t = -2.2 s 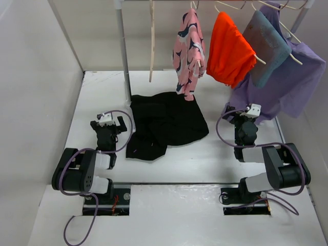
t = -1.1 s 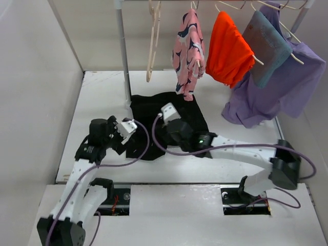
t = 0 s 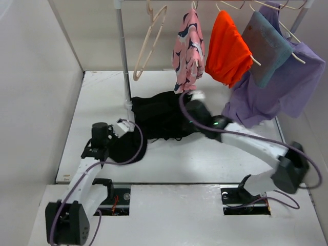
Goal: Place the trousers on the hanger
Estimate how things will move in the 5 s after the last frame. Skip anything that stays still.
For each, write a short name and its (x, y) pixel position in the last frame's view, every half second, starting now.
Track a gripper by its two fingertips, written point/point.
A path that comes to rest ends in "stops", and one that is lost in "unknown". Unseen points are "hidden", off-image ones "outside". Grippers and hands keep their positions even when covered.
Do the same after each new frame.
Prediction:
black trousers: (156, 124) (173, 132) (159, 134) (159, 134) (159, 134) (155, 130) (153, 129) (154, 132) (154, 135) (153, 134) (152, 132)
robot's left gripper: (106, 134)/(107, 135) (76, 118)/(76, 118) (62, 112)/(77, 123) (136, 117)/(140, 134) (168, 148)/(167, 160) (164, 136)/(164, 137) (144, 130)/(144, 130) (99, 112)/(99, 112) (73, 102)/(86, 103) (64, 161)/(82, 161) (64, 158)/(65, 158)
robot's right gripper: (184, 121)/(184, 121) (249, 121)/(249, 121) (236, 105)/(251, 114) (232, 124)/(245, 135) (226, 132)/(237, 144) (232, 140)/(232, 140) (241, 133)/(241, 133) (249, 135)/(249, 135) (248, 136)/(248, 136) (248, 130)/(248, 130) (253, 131)/(253, 131)

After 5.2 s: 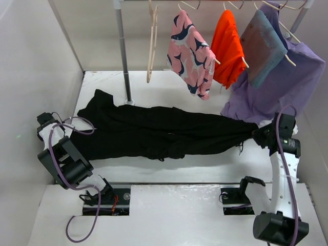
black trousers: (151, 131) (153, 140) (153, 141) (153, 141) (152, 141) (153, 140) (158, 133) (156, 143) (156, 148) (156, 152) (156, 153)
robot's left gripper: (54, 158)/(55, 159) (46, 149)/(62, 154) (71, 110)/(86, 113) (94, 89)/(108, 89) (94, 97)/(106, 96) (98, 96)/(98, 96) (71, 77)/(71, 77) (74, 118)/(74, 118) (66, 141)/(67, 141) (60, 152)/(61, 152) (66, 171)/(68, 171)
robot's right gripper: (252, 134)/(253, 134) (259, 126)/(268, 144) (236, 120)/(248, 132) (230, 121)/(242, 130) (227, 118)/(239, 126) (234, 121)/(235, 122) (247, 111)/(247, 111) (250, 116)/(251, 117) (252, 130)/(253, 130) (249, 142)/(249, 143) (251, 136)/(259, 154)

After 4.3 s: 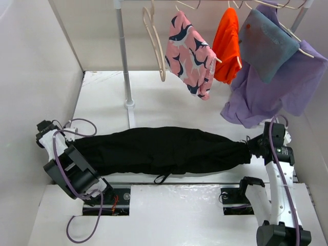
robot's left gripper: (69, 164)/(69, 164) (67, 168)/(69, 168) (64, 168)/(66, 168) (61, 161)/(63, 161) (60, 157)/(61, 157) (54, 130)/(55, 130) (67, 176)/(68, 176) (61, 164)/(62, 164) (64, 168)/(65, 168) (67, 178)/(68, 178) (66, 179)/(67, 179)
robot's right gripper: (248, 144)/(248, 145) (250, 140)/(255, 149) (242, 138)/(250, 156) (231, 147)/(237, 165) (238, 152)/(238, 152) (235, 108)/(235, 108) (238, 145)/(238, 145) (234, 115)/(234, 115) (229, 117)/(229, 117) (235, 130)/(239, 135) (227, 144)/(236, 159)

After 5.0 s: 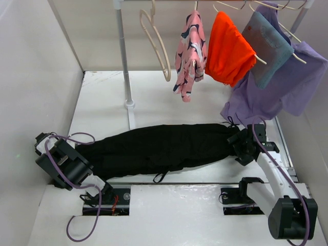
black trousers: (152, 151) (160, 149) (168, 147) (171, 145) (162, 144) (153, 142) (148, 143) (144, 146) (141, 148) (141, 149) (145, 146)
robot's left gripper: (66, 179)/(67, 179) (62, 179)/(71, 180) (61, 167)/(72, 167) (95, 150)/(107, 156) (107, 146)/(107, 146) (113, 139)/(114, 139) (105, 132)/(118, 137) (84, 111)/(103, 115) (72, 80)/(93, 82) (102, 133)/(115, 140) (102, 143)/(112, 147)
robot's right gripper: (226, 143)/(236, 158) (227, 144)/(227, 144) (254, 126)/(255, 127) (250, 116)/(251, 116) (240, 103)/(242, 103) (169, 117)/(170, 117) (134, 134)/(134, 133) (118, 147)/(119, 146) (113, 164)/(122, 149) (164, 142)/(179, 138) (170, 125)/(183, 127)

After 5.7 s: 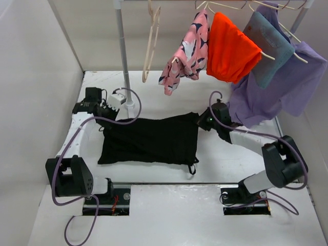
beige plastic hanger: (152, 41) (151, 40) (151, 40) (150, 40) (150, 39) (150, 38) (150, 36) (150, 34) (147, 45) (144, 83) (143, 107)
robot's left gripper: (113, 125)/(113, 126) (111, 144)/(113, 145) (106, 137)/(117, 144) (81, 98)/(102, 102) (85, 74)/(109, 80) (136, 39)/(158, 53) (144, 46)/(148, 47) (146, 45)/(147, 45) (139, 46)/(140, 47) (140, 96)/(141, 97) (134, 115)/(135, 115)
robot's right gripper: (193, 121)/(193, 121) (187, 116)/(200, 121) (182, 142)/(182, 142) (178, 135)/(193, 136) (183, 117)/(200, 111) (181, 118)/(198, 111) (189, 123)/(205, 117) (186, 123)/(203, 118) (175, 124)/(191, 118) (159, 96)/(173, 100) (140, 105)/(152, 115)

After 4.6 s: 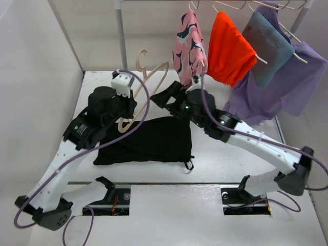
black trousers: (147, 140) (147, 140) (147, 140) (147, 140) (147, 140) (147, 140) (147, 142) (147, 142) (144, 142) (140, 143) (132, 143)
beige plastic hanger: (143, 93) (143, 111) (148, 122) (155, 131) (156, 134) (139, 137) (149, 139) (149, 141) (146, 142) (143, 142) (140, 144)
robot's left gripper: (135, 102)/(136, 102) (136, 120)/(137, 120) (141, 130)/(143, 131) (132, 125)/(149, 129) (130, 117)/(143, 118) (131, 122)/(132, 122) (134, 126)/(135, 125) (139, 122)/(139, 122) (129, 124)/(130, 123) (129, 129)/(130, 129) (127, 129)/(128, 129)
robot's right gripper: (151, 96)/(164, 105) (139, 108)/(150, 117) (145, 120)/(146, 121) (149, 134)/(151, 135) (151, 137)/(153, 137) (147, 140)/(155, 142) (164, 143)/(179, 146) (188, 148)/(203, 155) (185, 149)/(188, 151) (174, 138)/(174, 138) (142, 148)/(142, 148)

